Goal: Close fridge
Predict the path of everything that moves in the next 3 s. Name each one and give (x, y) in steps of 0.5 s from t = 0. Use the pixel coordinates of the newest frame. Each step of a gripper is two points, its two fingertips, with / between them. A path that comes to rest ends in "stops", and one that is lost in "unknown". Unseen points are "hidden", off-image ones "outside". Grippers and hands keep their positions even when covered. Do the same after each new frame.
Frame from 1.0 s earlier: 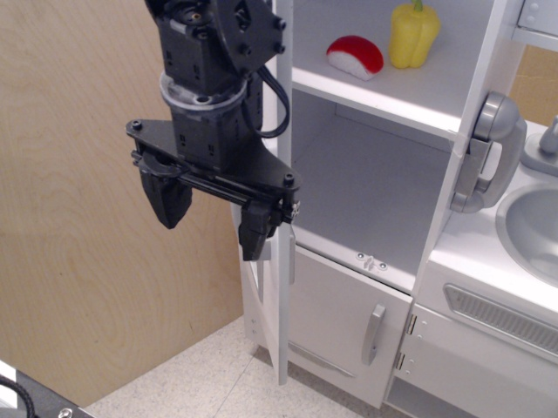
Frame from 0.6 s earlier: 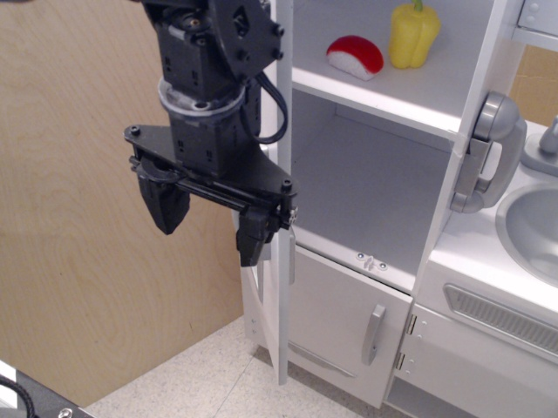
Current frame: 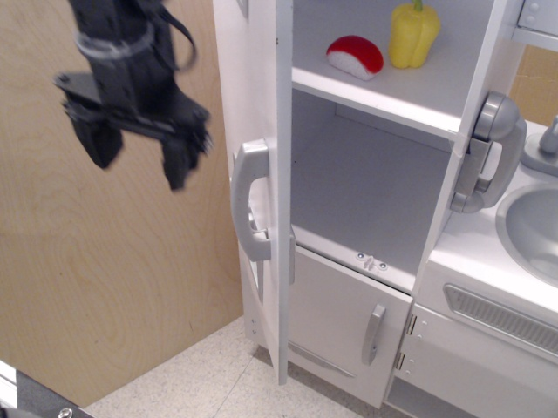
white fridge door with dispenser: (260, 161) (266, 160) (297, 152) (324, 146) (343, 138) (349, 132) (349, 132)
black robot gripper: (103, 168)/(176, 190) (157, 115)/(230, 130) (199, 107)/(269, 121) (237, 100)/(302, 112) (255, 80)/(318, 91) (237, 85)/(301, 97) (203, 108)/(270, 124)

